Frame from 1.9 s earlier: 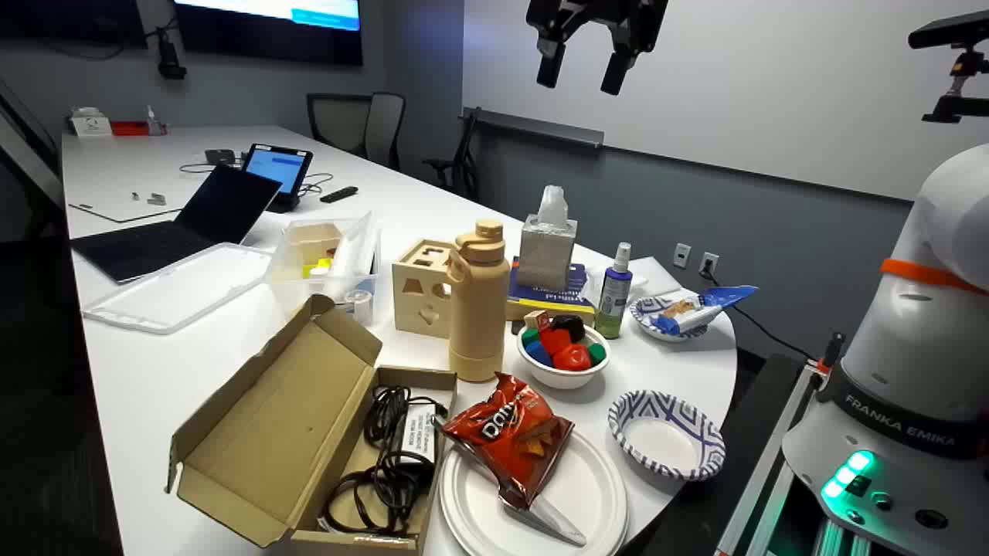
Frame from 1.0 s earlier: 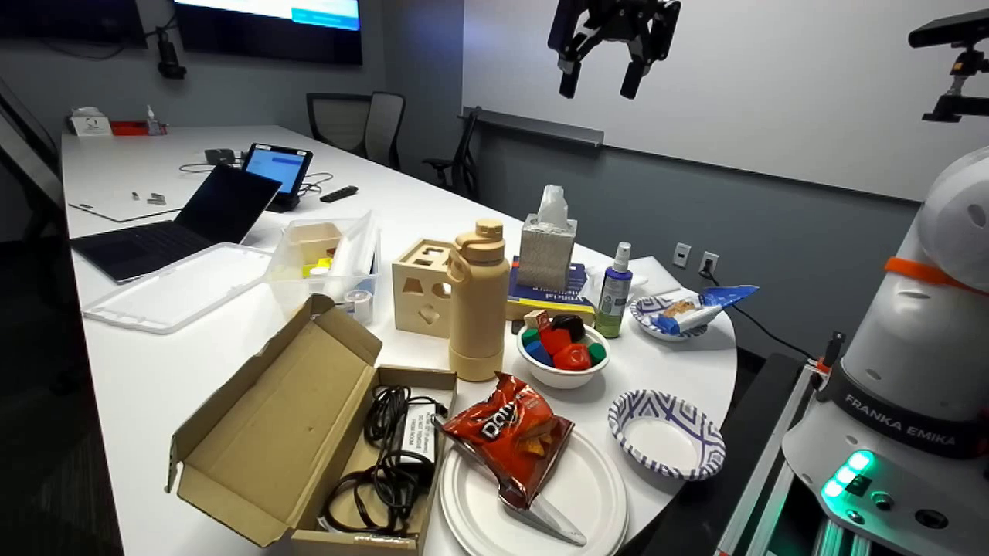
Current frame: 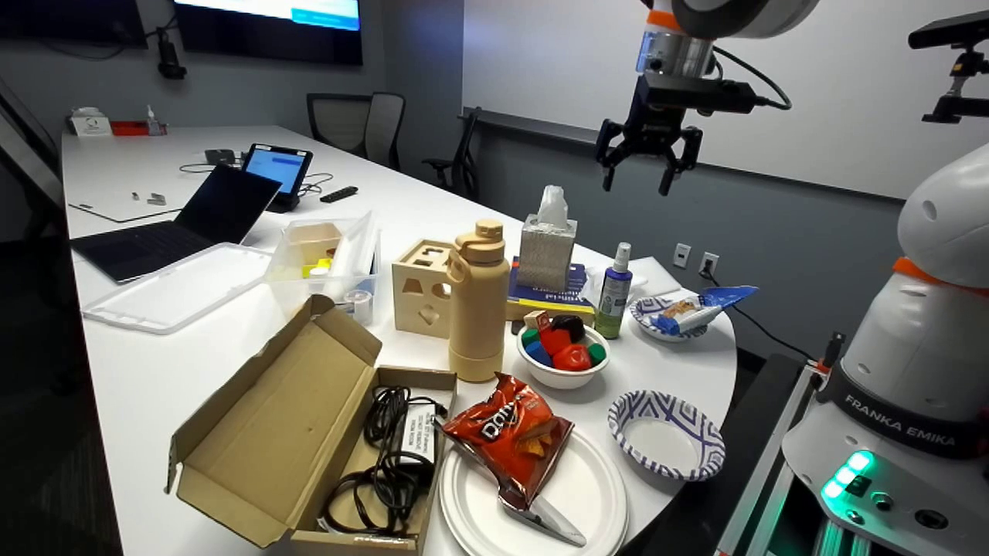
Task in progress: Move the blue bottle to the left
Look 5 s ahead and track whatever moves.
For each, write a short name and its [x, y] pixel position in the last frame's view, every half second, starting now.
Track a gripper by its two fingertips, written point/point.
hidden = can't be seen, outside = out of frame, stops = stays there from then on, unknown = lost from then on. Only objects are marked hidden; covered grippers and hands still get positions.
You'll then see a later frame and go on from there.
blue and green spray bottle: [613, 297] [613, 297] [613, 297] [613, 297] [613, 297] [613, 297] [613, 297] [613, 297] [618, 294] [617, 278] [612, 263]
clear plastic cap: [623, 252] [623, 252] [623, 252] [623, 252] [623, 252] [623, 252] [623, 252] [623, 252] [626, 248] [625, 230] [624, 213]
gripper: [660, 193]/[608, 190] [654, 217]/[605, 212] [651, 237]/[603, 232] [651, 244]/[604, 239] [651, 247]/[603, 242] [648, 247]/[601, 241] [639, 251]/[608, 248] [629, 251]/[617, 250] [633, 249]/[620, 248] [632, 230]/[619, 229] [631, 214]/[617, 212]

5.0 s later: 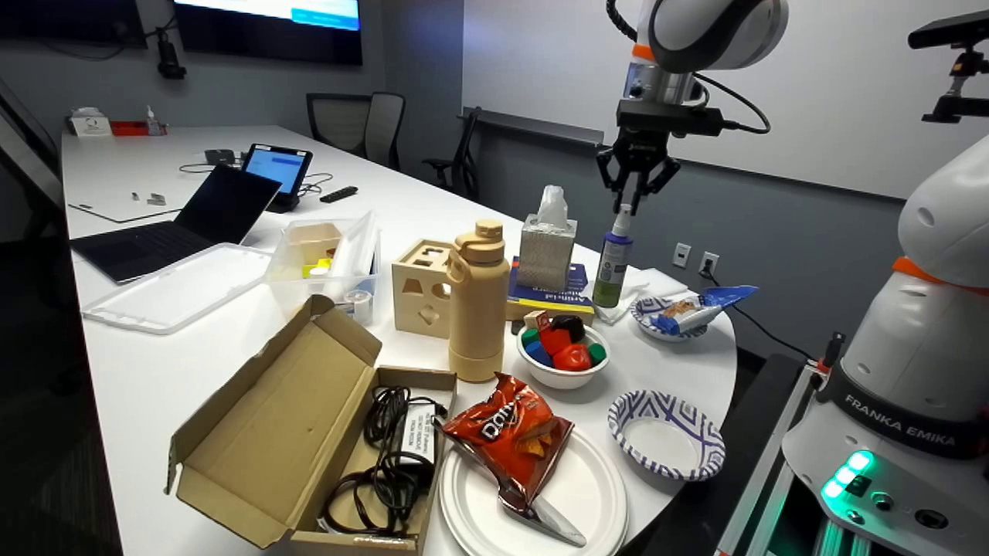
blue and green spray bottle: [612, 263] [616, 254] [627, 245] [632, 228] [632, 207] [647, 205] [623, 241] [582, 305] [568, 324] stops
clear plastic cap: [624, 213] [630, 203] [641, 192] [647, 173] [647, 153] [655, 154] [634, 185] [628, 184] [630, 191] [632, 223] [617, 264]
gripper: [631, 214]/[617, 212] [636, 204]/[622, 202] [650, 192]/[635, 191] [656, 175]/[641, 173] [654, 144]/[639, 142] [664, 145]/[649, 145] [644, 176]/[629, 174] [636, 184]/[621, 181] [639, 190]/[625, 187] [641, 223]/[627, 220] [624, 267]/[612, 263]

